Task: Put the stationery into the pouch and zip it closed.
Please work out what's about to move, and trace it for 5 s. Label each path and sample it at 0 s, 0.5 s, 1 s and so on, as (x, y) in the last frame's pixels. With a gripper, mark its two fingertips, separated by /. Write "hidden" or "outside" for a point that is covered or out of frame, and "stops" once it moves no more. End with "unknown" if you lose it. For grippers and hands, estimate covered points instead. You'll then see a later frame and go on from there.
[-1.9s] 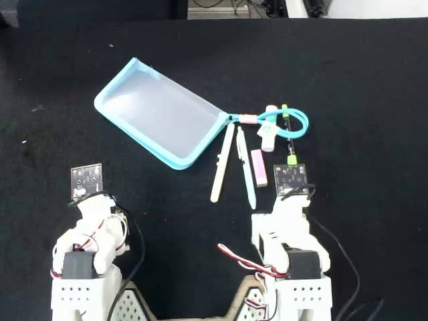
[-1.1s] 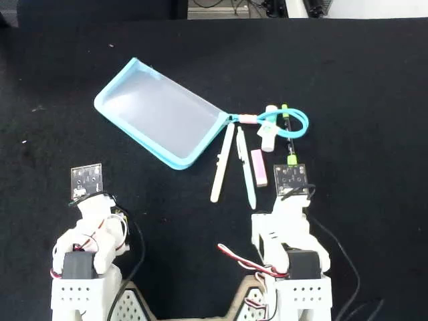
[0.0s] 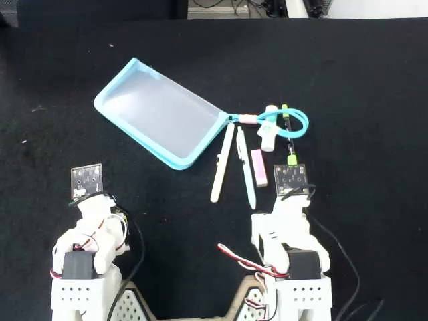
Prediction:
left gripper: (111, 213)/(117, 212) (111, 213)/(117, 212) (105, 203)/(110, 201) (98, 192)/(104, 190) (81, 173)/(86, 170) (86, 169)/(92, 166) (92, 165)/(98, 163) (95, 164)/(102, 162) (106, 161)/(113, 160) (121, 158)/(128, 158) (122, 160)/(129, 160)

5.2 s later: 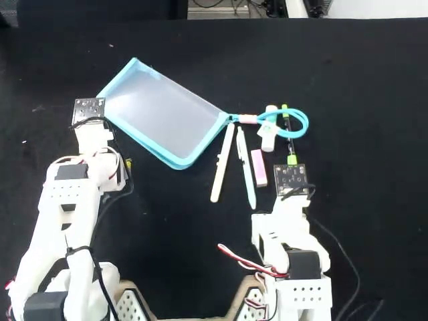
left gripper: (123, 160)/(130, 160) (122, 149)/(129, 149) (122, 138)/(129, 138) (124, 142)/(131, 142) (127, 146)/(134, 145) (129, 150)/(136, 149) stops
right gripper: (278, 215)/(285, 215) (275, 216)/(282, 215) (272, 216)/(280, 215) (274, 190)/(289, 185) (277, 164)/(299, 156) (279, 138)/(309, 126) (288, 136)/(319, 124) (285, 128)/(309, 120) (284, 134)/(296, 128) (284, 138)/(291, 135) (267, 171)/(273, 167)

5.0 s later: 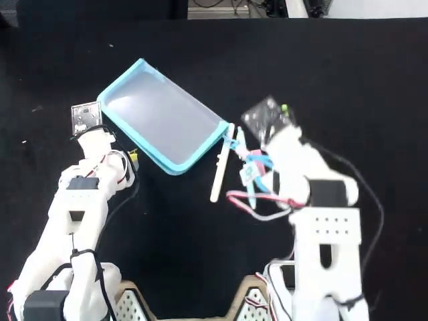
translucent blue-edged zipper pouch: (162, 118) (162, 118) (162, 118) (163, 118) (165, 120) (181, 140) stops
right gripper: (267, 171)/(273, 167) (252, 165)/(262, 157) (237, 159)/(251, 147) (231, 153)/(244, 141) (239, 145)/(245, 141) (251, 173)/(257, 169) (248, 182)/(257, 175) (244, 191)/(257, 181) (243, 187)/(259, 174) (246, 177)/(257, 169) (247, 170)/(253, 166)

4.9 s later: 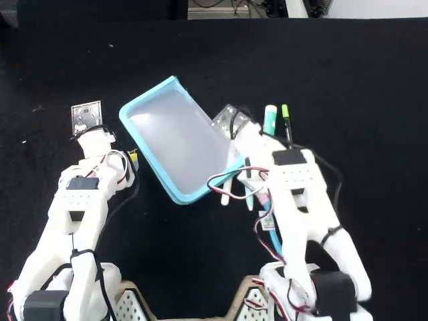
translucent blue-edged zipper pouch: (181, 140) (181, 144) (187, 150) (187, 150) (188, 152) (191, 156) (192, 157) (192, 156) (177, 137) (164, 124) (162, 123)
left gripper: (129, 151)/(136, 150) (129, 151)/(136, 150) (129, 151)/(136, 150) (129, 151)/(136, 150) (130, 152)/(136, 151) (130, 152)/(136, 151) (130, 152)/(136, 151) (130, 152)/(136, 151) (129, 153)/(136, 152) (126, 142)/(133, 141) (144, 145)/(151, 145)
right gripper: (247, 168)/(253, 164) (247, 180)/(253, 176) (248, 190)/(255, 185) (247, 194)/(258, 186) (252, 189)/(259, 184) (254, 190)/(260, 186) (254, 192)/(260, 188) (256, 184)/(262, 179) (230, 145)/(236, 141) (200, 117)/(206, 111) (180, 104)/(186, 98)

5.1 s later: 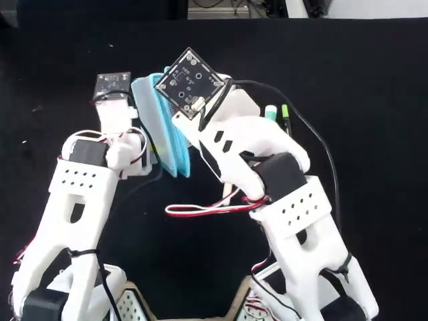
translucent blue-edged zipper pouch: (163, 124) (161, 132) (160, 141) (160, 151) (160, 159) (160, 159) (160, 159) (160, 159) (155, 157) (146, 153) (137, 150)
left gripper: (149, 146)/(156, 147) (144, 148)/(150, 149) (136, 148)/(143, 149) (123, 139)/(130, 140) (116, 137)/(123, 138) (129, 132)/(135, 134) (139, 132)/(145, 134) (143, 138)/(148, 140) (138, 135)/(144, 137) (133, 129)/(139, 132) (110, 120)/(116, 122)
right gripper: (177, 102)/(182, 96) (167, 104)/(172, 99) (159, 109)/(164, 104) (159, 128)/(164, 122) (159, 142)/(165, 136) (159, 142)/(165, 136) (159, 142)/(165, 136) (159, 142)/(165, 136) (160, 145)/(166, 139) (163, 150)/(168, 144) (176, 169)/(181, 164)

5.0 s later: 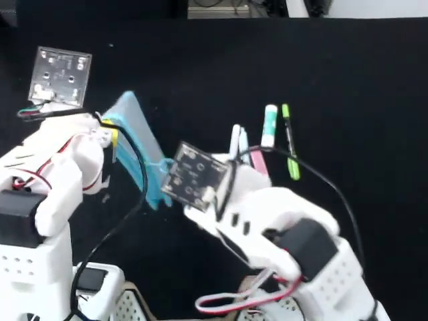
translucent blue-edged zipper pouch: (137, 150) (148, 148) (154, 139) (154, 130) (154, 132) (150, 137) (148, 138) (148, 139) (149, 142) stops
left gripper: (110, 120)/(116, 122) (111, 125)/(118, 127) (111, 127)/(118, 128) (107, 121)/(113, 121) (109, 127)/(115, 127) (110, 135)/(116, 136) (109, 137)/(115, 138) (107, 136)/(114, 137) (108, 139)/(115, 140) stops
right gripper: (176, 169)/(181, 164) (197, 153)/(202, 147) (196, 126)/(202, 120) (202, 115)/(208, 110) (210, 123)/(216, 118) (211, 128)/(217, 123) (214, 133)/(234, 119) (222, 139)/(257, 117) (206, 154)/(239, 130) (189, 162)/(217, 138) (187, 150)/(207, 130)

